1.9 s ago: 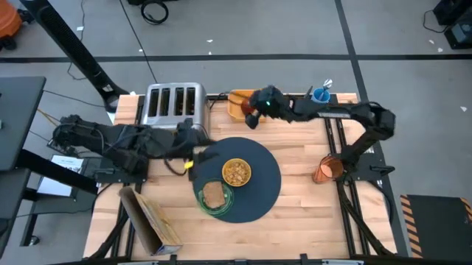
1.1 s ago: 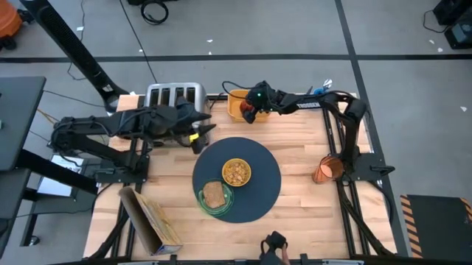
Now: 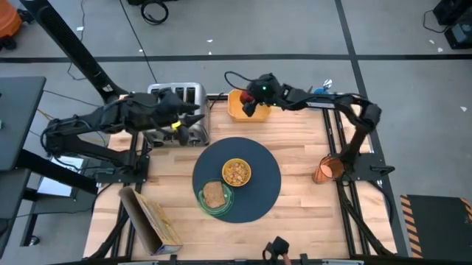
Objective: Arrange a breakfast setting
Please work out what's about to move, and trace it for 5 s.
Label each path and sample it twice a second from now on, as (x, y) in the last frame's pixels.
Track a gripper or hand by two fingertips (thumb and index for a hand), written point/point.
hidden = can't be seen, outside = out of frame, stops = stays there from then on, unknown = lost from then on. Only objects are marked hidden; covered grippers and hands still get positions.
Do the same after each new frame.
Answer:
red apple: (247, 97) (235, 116) (223, 135) (216, 147) stops
robot's left gripper: (202, 107)/(205, 115) (198, 96)/(201, 104) (199, 107)/(201, 116) (199, 115)/(201, 124) (199, 114)/(201, 124) (199, 114)/(201, 124) (199, 115)/(201, 124) (199, 117)/(201, 126) (199, 120)/(201, 129) (199, 125)/(201, 134) (199, 125)/(201, 134)
robot's right gripper: (240, 100)/(249, 89) (227, 125)/(233, 111) (212, 145)/(219, 132) (209, 151)/(217, 140) (209, 155)/(216, 141) (209, 156)/(216, 140) (215, 150)/(223, 133) (273, 167)/(285, 154) (304, 175)/(319, 166) (318, 181)/(329, 174) (316, 179)/(319, 177)

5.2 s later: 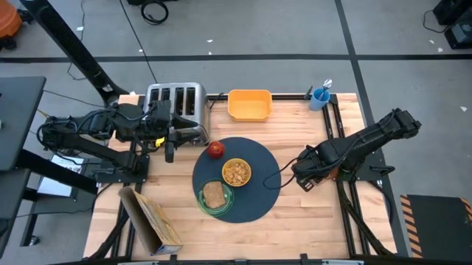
translucent orange tumbler: (326, 169) (282, 153) hidden hidden hidden (259, 143) stops
robot's left gripper: (199, 125)/(200, 134) (189, 124)/(190, 133) (186, 122)/(187, 131) (186, 121)/(187, 130) (185, 120)/(187, 129) (186, 120)/(187, 129) (186, 121)/(187, 130) (182, 111)/(184, 117) (200, 102)/(202, 107) (198, 93)/(200, 98) (196, 91)/(198, 96)
robot's right gripper: (317, 178)/(317, 178) (288, 159)/(288, 159) (265, 149)/(265, 149) (264, 154)/(263, 153) (263, 155)/(261, 149) (275, 118)/(280, 112) (307, 95)/(314, 96) (319, 81)/(330, 87) (319, 81)/(329, 88) (322, 81)/(331, 88) (312, 89)/(323, 94)

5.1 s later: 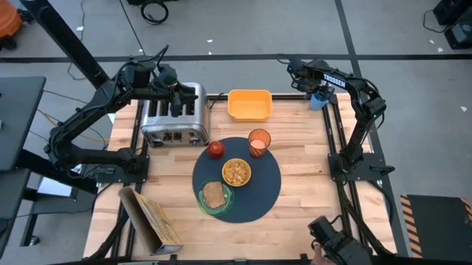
blue plastic cup: (319, 99) (319, 99) (318, 100) (312, 101) (306, 102) stops
spoon with lavender handle: (324, 90) (324, 90) (322, 91) (315, 92) (309, 93) (303, 94) stops
human hand: (316, 245)/(324, 244) (321, 252)/(329, 247) (323, 253)/(330, 248) outside outside outside outside (304, 247)/(314, 245) (304, 248)/(313, 246) (303, 253)/(312, 249) (303, 257)/(311, 252)
robot's left gripper: (196, 91)/(198, 97) (195, 94)/(198, 99) (195, 94)/(197, 99) (188, 99)/(190, 104) (179, 99)/(181, 104) (178, 99)/(180, 104) stops
robot's right gripper: (309, 90)/(320, 95) (308, 95)/(315, 96) (310, 96)/(312, 96) (308, 98)/(309, 98) (294, 100)/(294, 100) (291, 99)/(294, 100) (292, 91)/(299, 91) (293, 83)/(307, 84) (294, 86)/(307, 88) stops

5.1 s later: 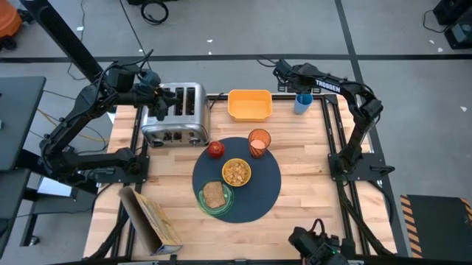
spoon with lavender handle: (302, 93) (302, 93) (302, 93) (302, 94) (299, 97) (298, 99) (295, 94) (291, 88) (297, 139) (284, 180) (265, 196)
robot's left gripper: (177, 95)/(180, 100) (177, 95)/(180, 100) (177, 95)/(180, 100) (177, 95)/(180, 100) (177, 95)/(180, 100) (177, 95)/(180, 100) (176, 95)/(179, 100) (169, 95)/(172, 101) (157, 111)/(156, 119) (150, 121)/(148, 129) (150, 112)/(147, 119)
robot's right gripper: (298, 88)/(304, 88) (299, 87)/(306, 87) (296, 86)/(305, 87) (296, 87)/(301, 88) (298, 91)/(300, 91) (300, 91)/(300, 91) (301, 81)/(302, 80) (290, 72)/(291, 72) (292, 113)/(293, 113) (288, 167)/(288, 167) (260, 181)/(261, 181)

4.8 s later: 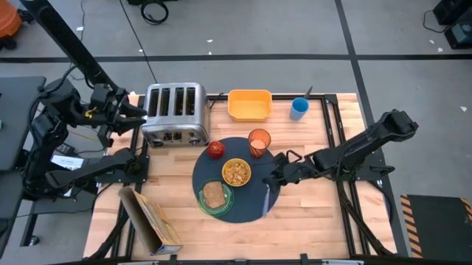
spoon with lavender handle: (267, 197) (263, 194) (264, 194) (263, 199) (263, 199) (263, 199) (264, 198) (263, 189) (263, 185) stops
robot's left gripper: (150, 114)/(148, 121) (150, 112)/(147, 118) (158, 108)/(155, 114) (158, 108)/(156, 114) (158, 108)/(156, 114) (158, 111)/(156, 117) (158, 113)/(155, 120) (158, 113)/(155, 120) (158, 114)/(155, 120) (158, 113)/(155, 120) (160, 105)/(158, 111)
robot's right gripper: (263, 180)/(263, 179) (257, 180)/(257, 180) (255, 181)/(256, 179) (256, 180)/(257, 173) (262, 192)/(266, 184) (259, 201)/(267, 197) (262, 201)/(266, 199) (263, 191)/(266, 191) (262, 184)/(265, 184) (262, 180)/(269, 179) (244, 173)/(244, 169)

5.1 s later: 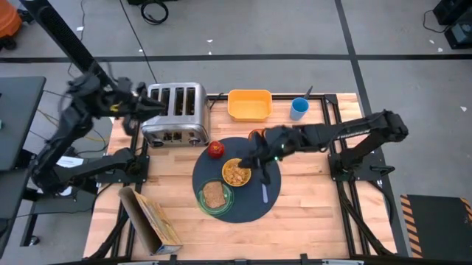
robot's left gripper: (166, 106)/(165, 110) (172, 109)/(172, 111) (164, 103)/(164, 106) (169, 111)/(169, 113) (177, 129)/(177, 131) (184, 145)/(184, 148) (186, 149)/(186, 151) stops
robot's right gripper: (239, 168)/(239, 166) (254, 133)/(254, 132) (266, 129)/(266, 128) (296, 136)/(296, 135) (314, 140)/(314, 139) (306, 149)/(306, 148) (296, 157)/(296, 156) stops

